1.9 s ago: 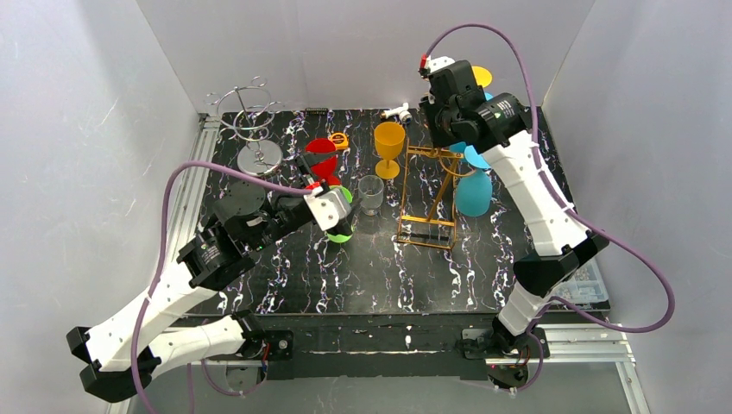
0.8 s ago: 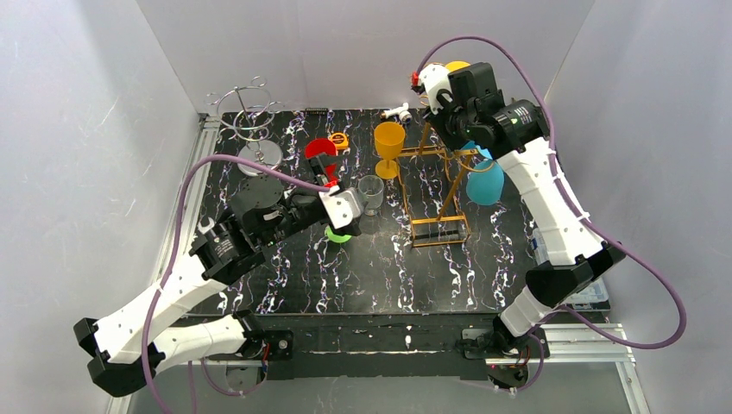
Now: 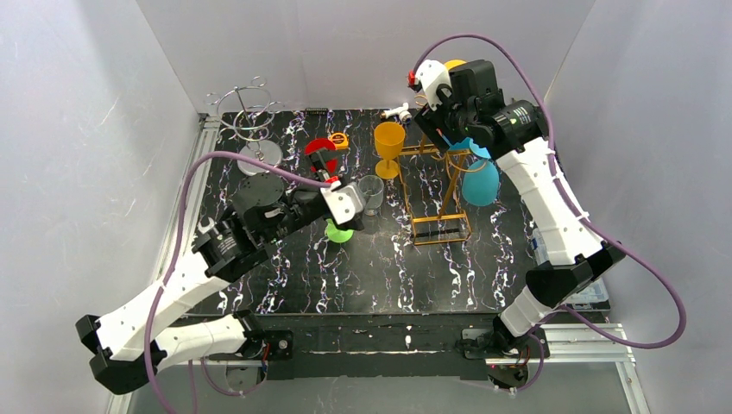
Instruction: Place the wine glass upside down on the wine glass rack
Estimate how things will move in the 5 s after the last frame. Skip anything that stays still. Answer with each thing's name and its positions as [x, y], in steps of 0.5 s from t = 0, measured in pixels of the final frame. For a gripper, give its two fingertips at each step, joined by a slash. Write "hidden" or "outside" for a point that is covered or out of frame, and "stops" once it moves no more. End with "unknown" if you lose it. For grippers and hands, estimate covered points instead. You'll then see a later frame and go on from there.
teal wine glass: [484, 169] [485, 167] [486, 165] [485, 166] [485, 166] [485, 168] [485, 168] [485, 168] [487, 164] [491, 158] [493, 155]
robot's left gripper: [351, 151]/[369, 193] [368, 122]/[385, 159] [375, 94]/[391, 134] [401, 105]/[403, 136] [409, 91]/[411, 117] [420, 93]/[419, 111] [429, 97]/[428, 106] [431, 101]/[430, 107] [431, 101]/[431, 105] [435, 98]/[434, 112] [427, 84]/[426, 110]
robot's right gripper: [435, 137]/[459, 114] [428, 139]/[455, 115] [426, 129]/[460, 109] [463, 152]/[493, 158] [459, 176]/[475, 192] [475, 162]/[483, 177] [475, 155]/[480, 171] [475, 155]/[479, 170] [477, 160]/[479, 165] [486, 157]/[488, 162] [490, 154]/[493, 159]

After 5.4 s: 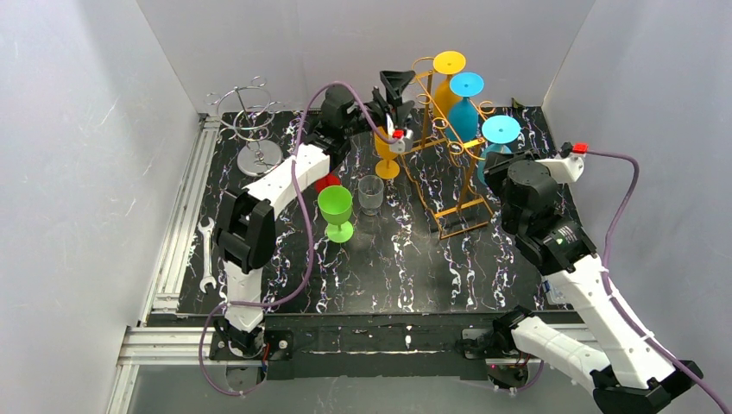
gold wire glass rack: [450, 149] [453, 145] [460, 137] [465, 132] [470, 126] stops
yellow wine glass: [447, 84] [450, 81] [449, 77] [447, 73] [445, 69] stops
blue wine glass: [463, 106] [467, 103] [469, 96] [470, 89] [469, 83] stops
teal wine glass: [495, 152] [501, 146] [511, 133] [518, 123] [522, 110] [522, 103] stops
robot's left gripper: [415, 74]/[414, 98] [404, 74]/[404, 83] [406, 72]/[405, 86] [401, 82]/[401, 99] [383, 86]/[385, 107] [369, 101]/[373, 126] [352, 114]/[361, 149] [330, 124]/[348, 159] [282, 151]/[312, 179] [261, 184]/[293, 210] [269, 191]/[298, 215]
robot's right gripper: [493, 153]/[496, 158] [503, 147]/[506, 152] [526, 131]/[529, 135] [532, 118]/[535, 121] [546, 102]/[549, 105] [544, 97]/[550, 104] [538, 97]/[554, 113] [539, 85]/[565, 108] [396, 166]/[426, 170] [378, 215]/[408, 216] [351, 185]/[377, 184]

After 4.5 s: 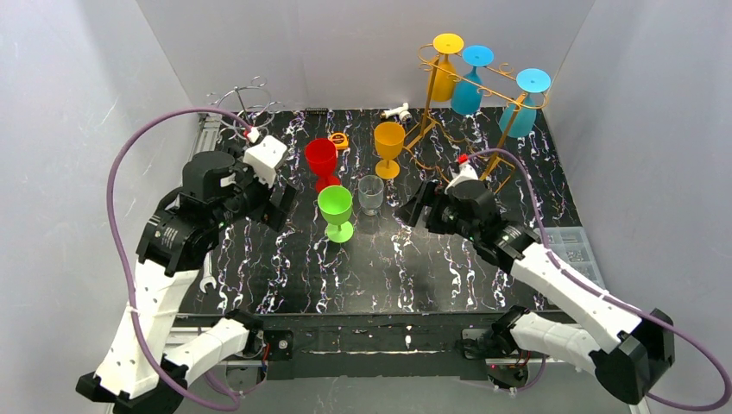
green wine glass: [336, 213] [337, 207] [338, 201] [338, 195] [364, 171] [380, 162] [374, 166] [356, 175] [351, 185] [356, 187] [365, 178]
robot's left gripper: [261, 178]/[293, 203] [268, 188]/[298, 213] [263, 189]/[294, 212] [256, 190]/[288, 213] [252, 182]/[287, 204] [294, 159]/[324, 179] [328, 154]/[341, 161] [333, 150]/[333, 150] [322, 133]/[322, 133] [343, 154]/[343, 154] [346, 150]/[346, 150]
robot's right gripper: [397, 211]/[423, 217] [370, 207]/[400, 206] [344, 193]/[364, 190] [344, 204]/[347, 203] [365, 173]/[365, 173] [410, 156]/[410, 156] [415, 148]/[415, 148] [387, 171]/[415, 160] [412, 245]/[437, 224] [360, 216]/[381, 193] [351, 224]/[365, 199]

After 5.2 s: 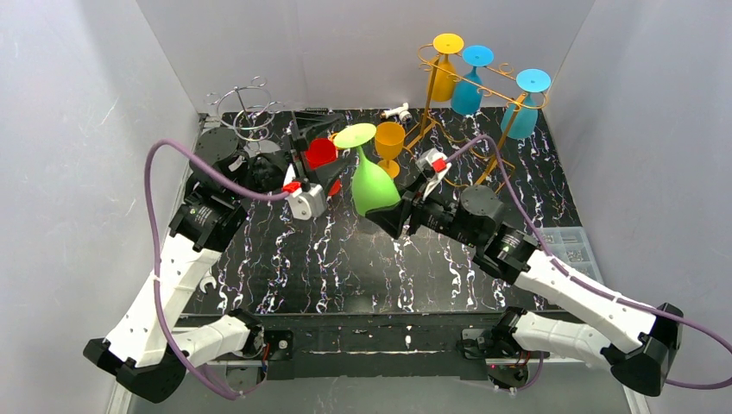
green wine glass: [369, 174] [411, 158] [486, 136] [498, 130] stops
robot's left gripper: [345, 121]/[352, 156] [337, 108]/[350, 154] [339, 122]/[350, 166] [342, 123]/[353, 166] [345, 122]/[355, 165] [347, 123]/[356, 166] [348, 124]/[357, 167] [348, 126]/[357, 169] [348, 126]/[357, 169] [343, 124]/[356, 167] [351, 99]/[375, 123]
robot's right gripper: [368, 211]/[381, 196] [404, 189]/[426, 182] [471, 161]/[494, 166] [477, 155]/[499, 161] [483, 158]/[505, 165] [479, 159]/[500, 166] [476, 157]/[502, 166] [473, 157]/[501, 167] [471, 158]/[502, 169] [469, 164]/[500, 173] [417, 198]/[445, 198]

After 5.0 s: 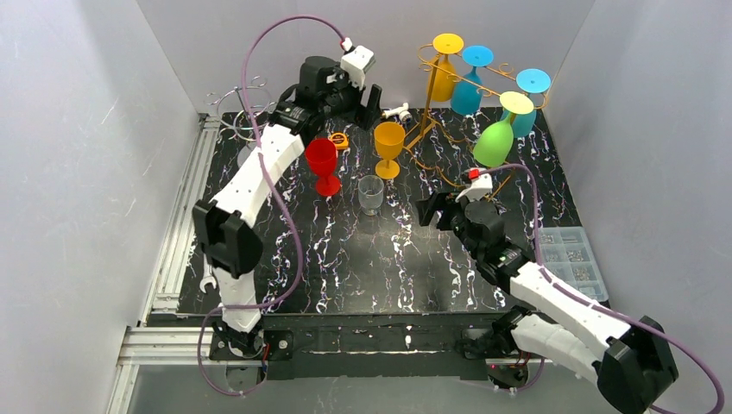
orange wine glass: [389, 149] [389, 149] [390, 154] [379, 138] [363, 113] [363, 110] [370, 117] [372, 120] [383, 117] [403, 120] [411, 138]
robot's left gripper: [360, 97]/[381, 113] [371, 139]/[384, 144] [379, 141]/[379, 141] [361, 94]/[361, 94] [326, 94]/[326, 94] [335, 116]/[335, 116] [344, 124]/[344, 124] [350, 130]/[350, 130] [348, 128]/[351, 132] [325, 141]/[340, 170] [319, 148]/[333, 183]
robot's right gripper: [419, 200]/[447, 200] [429, 204]/[459, 204] [428, 205]/[457, 206] [409, 181]/[435, 183] [380, 132]/[377, 134] [369, 125]/[348, 121] [355, 127]/[338, 123] [349, 131]/[339, 130] [356, 131]/[347, 131] [380, 146]/[400, 140] [397, 165]/[425, 157]

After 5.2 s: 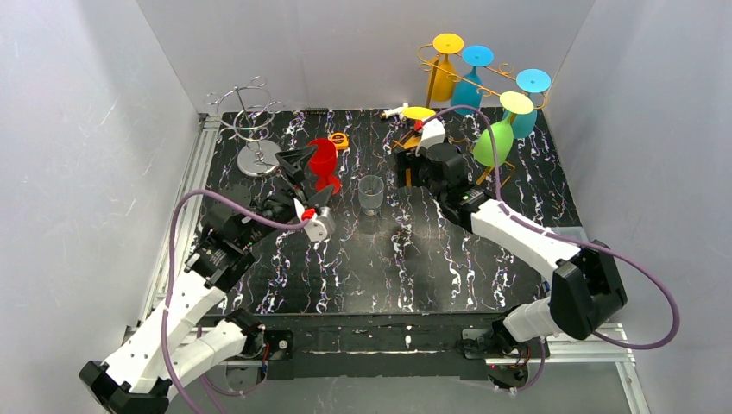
blue wine glass: [469, 81] [469, 81] [469, 81] [469, 81] [464, 85] [488, 101] [522, 125] [537, 150] [542, 162] [541, 157] [540, 152]
orange wine glass: [413, 144] [428, 143] [451, 150] [464, 157] [465, 162] [464, 165] stops
robot's left gripper: [319, 147]/[334, 183] [333, 98]/[352, 133] [386, 65]/[393, 84] [415, 62]/[418, 74] [408, 77]/[411, 89] [407, 73]/[411, 86] [411, 72]/[415, 85] [425, 60]/[429, 71] [426, 61]/[428, 70] stops
robot's right gripper: [397, 164]/[425, 157] [405, 160]/[435, 154] [428, 171]/[459, 165] [439, 178]/[470, 173] [440, 180]/[472, 176] [440, 186]/[470, 182] stops

